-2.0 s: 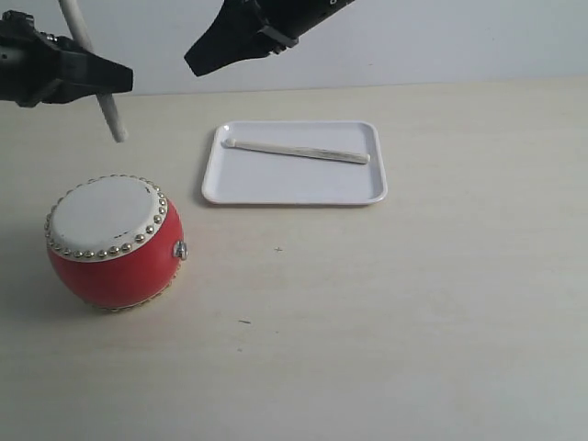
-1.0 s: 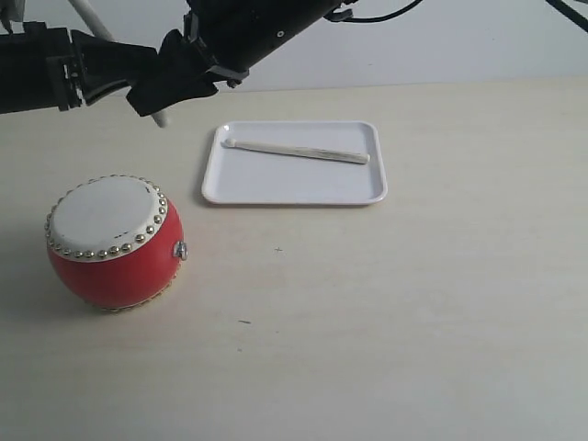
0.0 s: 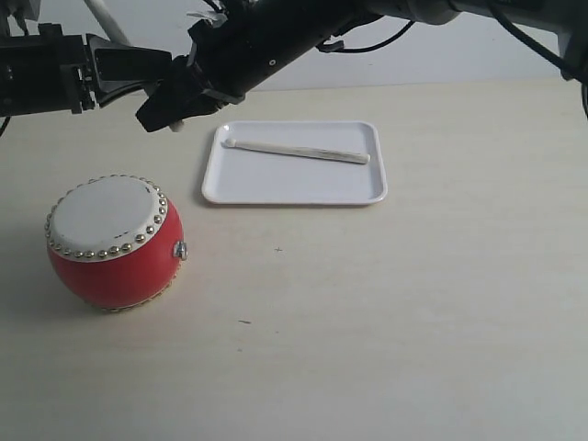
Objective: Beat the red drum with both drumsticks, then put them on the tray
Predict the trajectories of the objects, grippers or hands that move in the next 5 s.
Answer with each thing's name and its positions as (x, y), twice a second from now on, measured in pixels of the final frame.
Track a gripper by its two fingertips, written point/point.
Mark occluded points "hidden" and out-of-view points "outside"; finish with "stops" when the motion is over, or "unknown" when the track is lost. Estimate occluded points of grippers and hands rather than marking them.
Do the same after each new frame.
white wooden drumstick: (125, 49) (143, 38) (242, 52) (282, 133) (290, 161) (293, 170) (295, 166) stops
robot's left gripper: (175, 68)/(177, 64) (166, 73)/(177, 54) (109, 56)/(110, 53) (83, 58)/(84, 58) (65, 51)/(65, 51) (98, 59)/(98, 59) (21, 64)/(22, 64) outside outside outside outside
robot's right gripper: (144, 123)/(151, 120) (145, 122)/(153, 120) (309, 112)/(316, 105) (344, 165)/(346, 155) (361, 178)/(361, 168) (358, 191)/(362, 158) (343, 141)/(348, 136) (384, 121)/(384, 121) (381, 102)/(381, 102) stops

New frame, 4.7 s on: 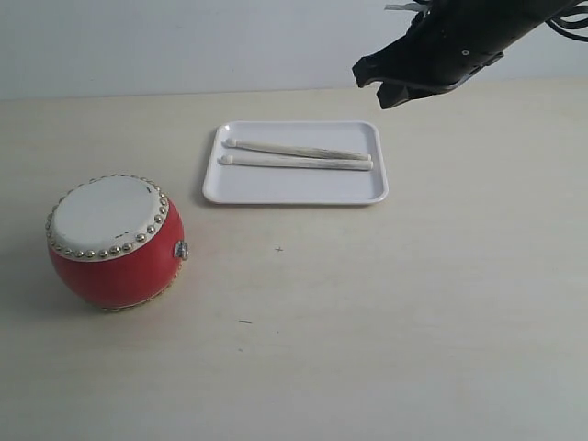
robot's right gripper: (381, 102)/(381, 102) (381, 102)/(381, 102) (381, 102)/(381, 102) (381, 102)/(381, 102) (381, 102)/(381, 102) (381, 102)/(381, 102) (381, 102)/(381, 102) (381, 102)/(381, 102) (381, 102)/(381, 102) (383, 106)/(383, 106) (523, 108)/(524, 107)

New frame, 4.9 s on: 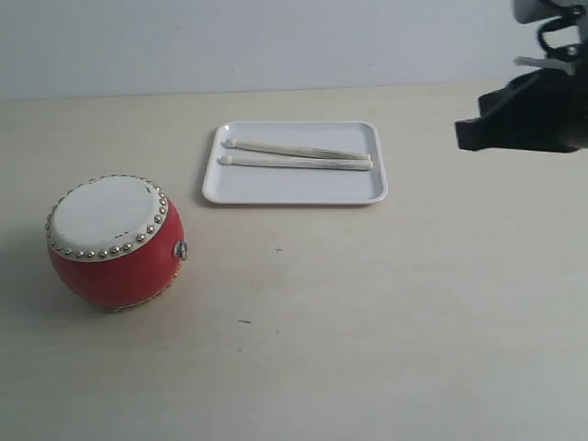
robot's right gripper: (483, 109)/(483, 109) outside outside outside outside stops

